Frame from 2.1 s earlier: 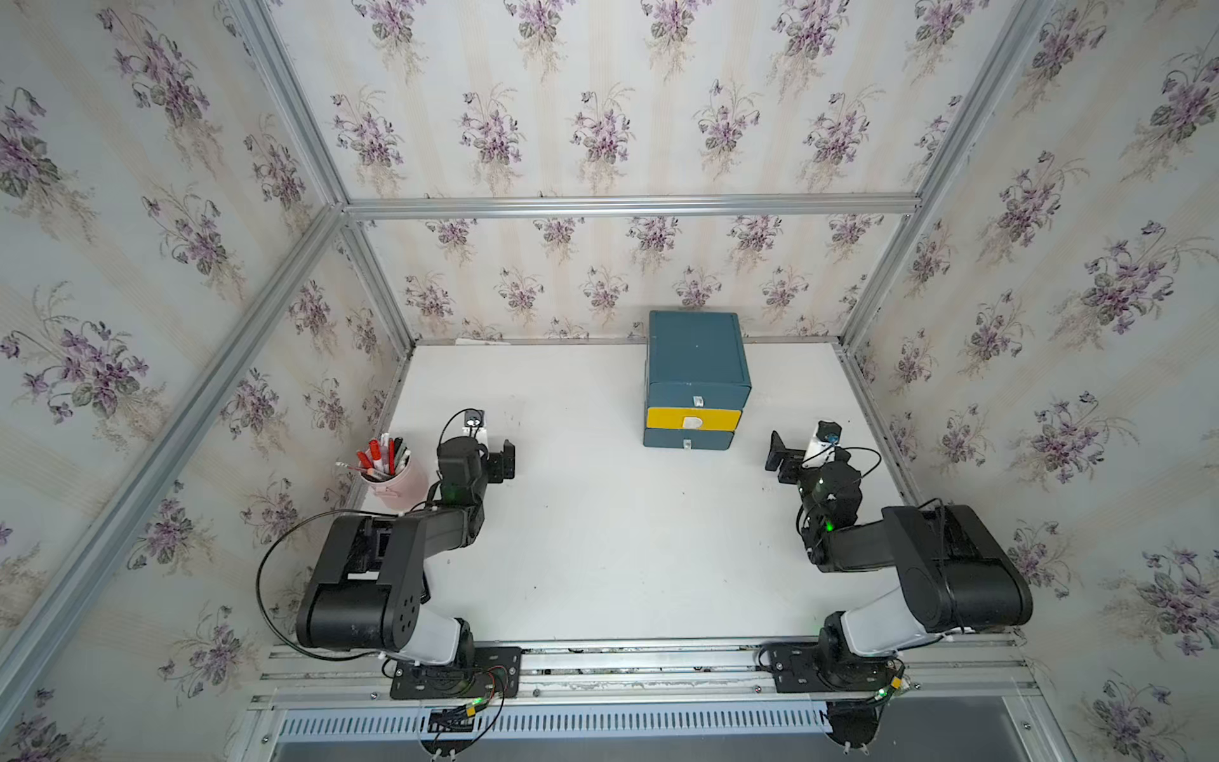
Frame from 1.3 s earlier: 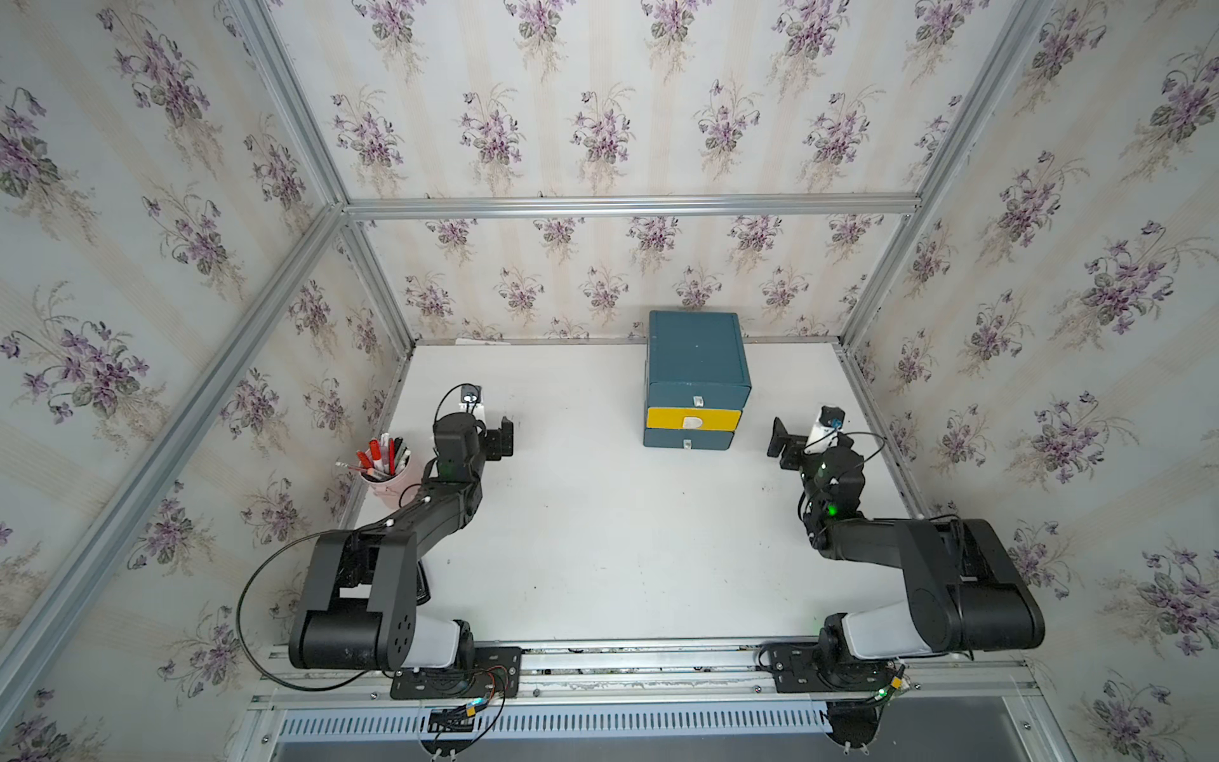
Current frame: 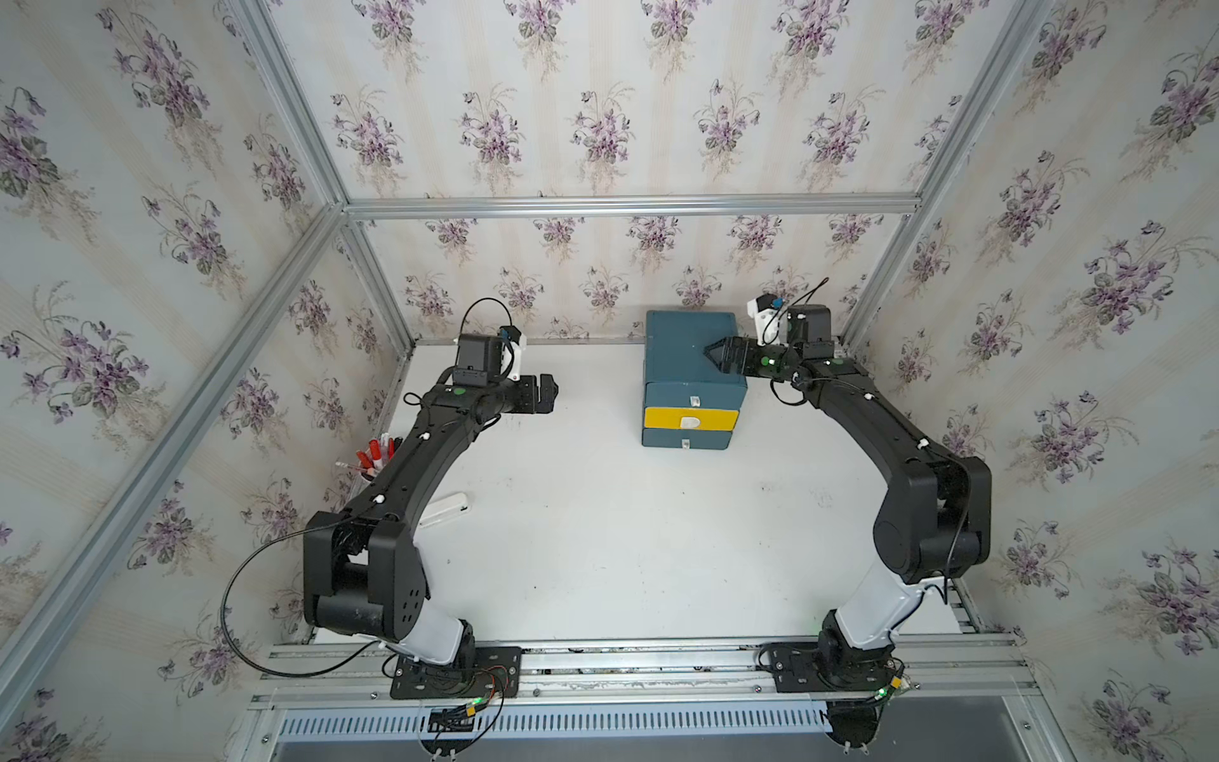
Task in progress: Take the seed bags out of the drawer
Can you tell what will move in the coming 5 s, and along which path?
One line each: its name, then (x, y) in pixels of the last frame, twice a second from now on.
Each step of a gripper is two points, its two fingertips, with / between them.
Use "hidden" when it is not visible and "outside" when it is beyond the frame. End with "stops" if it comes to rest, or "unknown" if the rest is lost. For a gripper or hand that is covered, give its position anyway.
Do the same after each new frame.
teal drawer cabinet: (693, 379) (640, 379) (607, 383) (601, 386) (616, 385) stops
teal drawer: (693, 370) (640, 370) (607, 374) (601, 377) (618, 375) (621, 375) (621, 375) (621, 375) (621, 376) (622, 382) (627, 402)
yellow drawer: (689, 392) (640, 392) (607, 398) (603, 400) (616, 398) stops
left gripper: (552, 410)/(554, 377) (552, 410)/(554, 375) (553, 407)/(555, 373) (572, 400)/(573, 370) (596, 403)/(596, 378) stops
right gripper: (720, 370)/(705, 349) (672, 377)/(655, 362) (642, 380)/(624, 364) (653, 389)/(633, 369) (661, 427)/(638, 403) (657, 431)/(637, 407) (642, 422)/(626, 402) (634, 415)/(623, 402) (633, 410)/(627, 402) (635, 412)/(631, 409) (639, 434)/(635, 430)

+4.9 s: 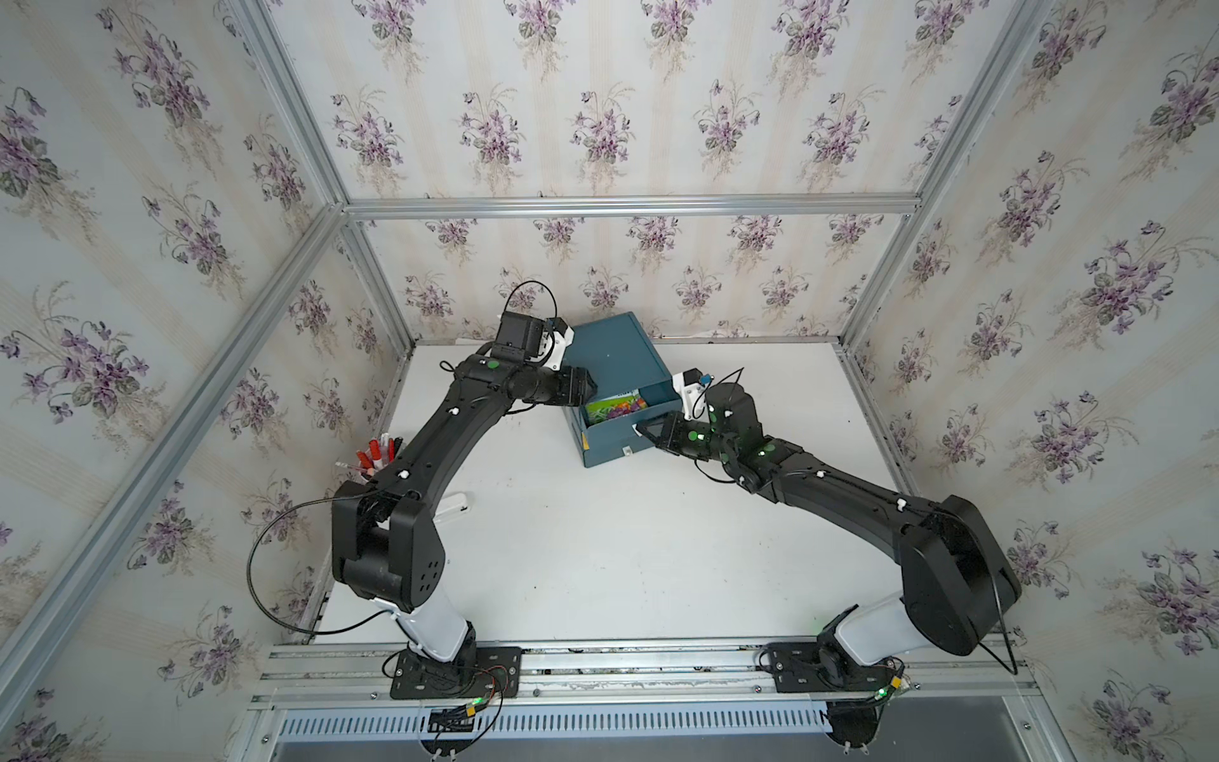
teal drawer: (627, 400) (632, 417) (640, 434) stops
green seed bag: (609, 391) (615, 410) (623, 431) (626, 438) stops
right gripper: (638, 431)/(634, 427) (644, 453)/(640, 448) (653, 478)/(649, 472) (658, 488)/(653, 482) (665, 488)/(650, 473) (658, 460)/(639, 445) (649, 436)/(632, 421) (646, 442)/(630, 429) (642, 444)/(627, 431) stops

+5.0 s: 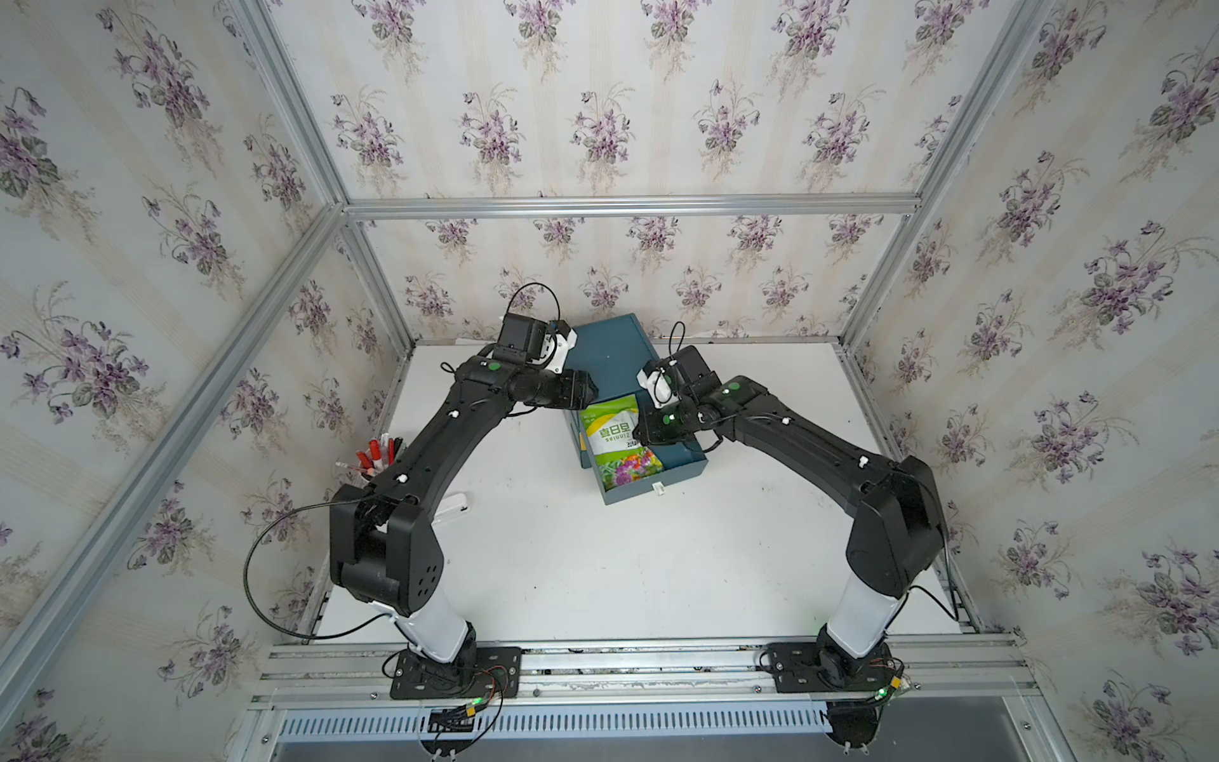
green seed bag: (619, 442) (630, 436) (644, 429) (689, 408) (756, 398) (764, 427) (766, 446) stops
right gripper: (636, 438)/(632, 434) (646, 421)/(642, 417) (659, 415)/(655, 411) (707, 400)/(703, 394) (773, 394)/(769, 389) (781, 423)/(777, 419) (783, 440)/(779, 436) (787, 444)/(785, 425) (772, 441)/(763, 423) (754, 447)/(737, 428) (727, 489)/(701, 465)

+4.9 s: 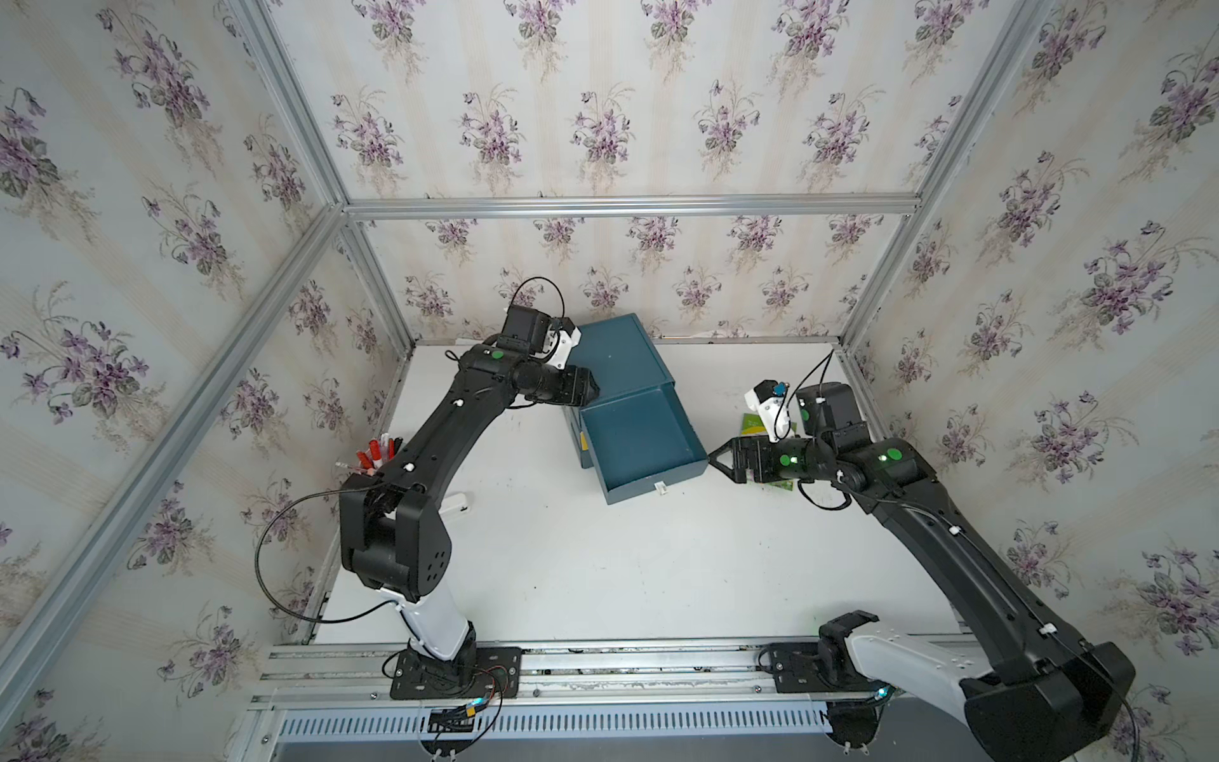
teal drawer: (644, 442) (644, 442) (644, 442) (640, 431) (633, 413) (625, 392) (623, 376) stops
right gripper: (731, 480)/(707, 457) (710, 524)/(680, 495) (672, 535)/(648, 503) (657, 516)/(634, 484) (642, 496)/(622, 464) (633, 469)/(615, 436) (623, 452)/(608, 420) (628, 451)/(611, 419) (633, 473)/(617, 442) (636, 490)/(623, 457) (627, 471)/(616, 437)

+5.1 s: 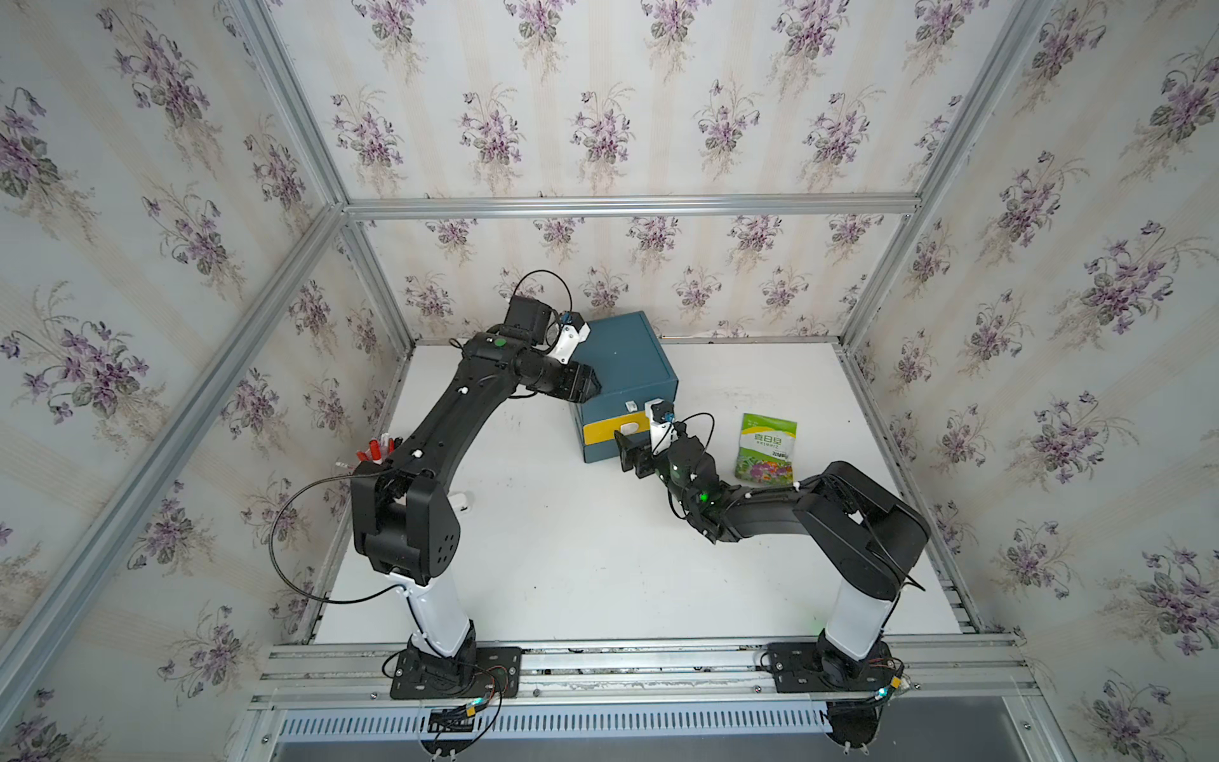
yellow drawer: (621, 396) (621, 396) (619, 394) (619, 393) (619, 393) (621, 402) (625, 416) (631, 433) (637, 446) (641, 456) (644, 461)
purple flower seed bag: hidden hidden hidden hidden hidden hidden (606, 412) (612, 429) (618, 444) (622, 455) (625, 461)
right gripper: (625, 467)/(615, 432) (625, 461)/(617, 427) (625, 455)/(617, 425) (626, 442)/(620, 423) (625, 431)/(621, 424) (628, 439)/(624, 433) (633, 455)/(629, 450) (639, 474)/(635, 469) (645, 488)/(641, 482) (650, 499)/(646, 493) (652, 508)/(647, 502)

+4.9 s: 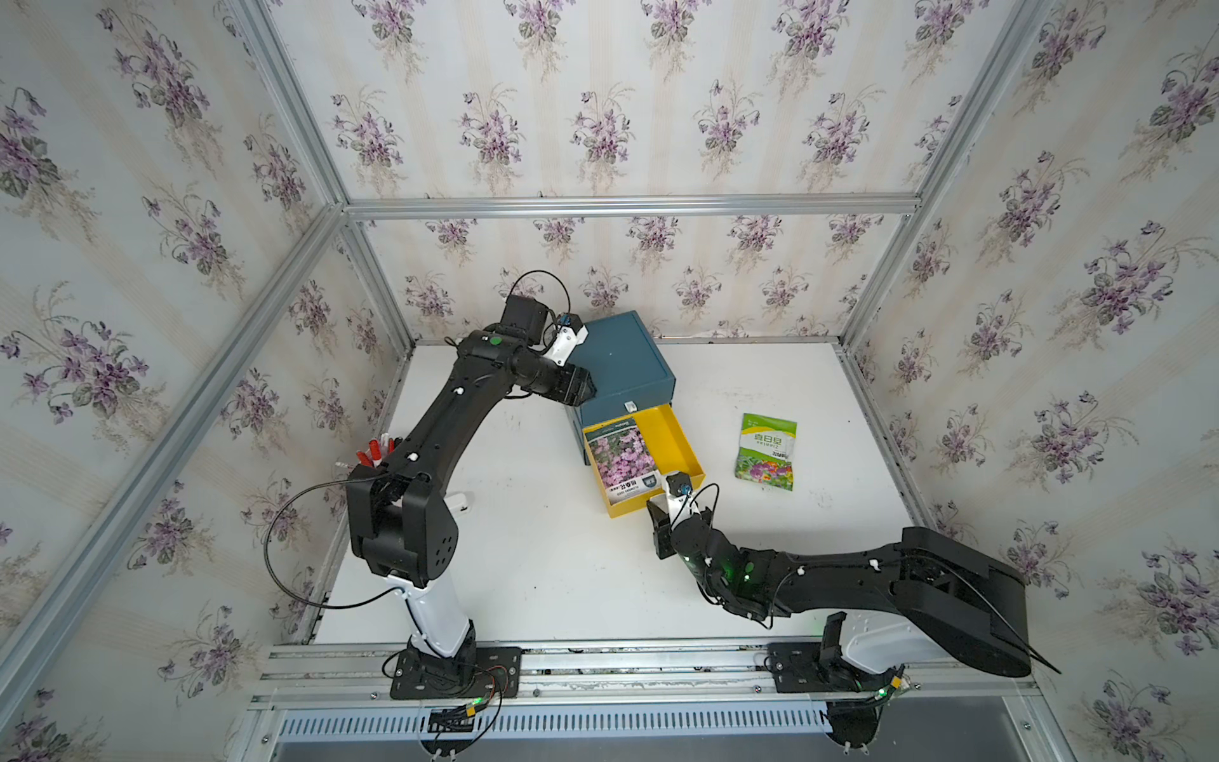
right gripper: (651, 507)/(648, 501) (654, 515)/(646, 504) (651, 539)/(642, 509) (654, 531)/(641, 493) (660, 487)/(642, 454) (650, 474)/(630, 451) (645, 471)/(627, 453) (641, 474)/(625, 455) (637, 474)/(625, 458) (635, 471)/(628, 462) (639, 471)/(635, 463)

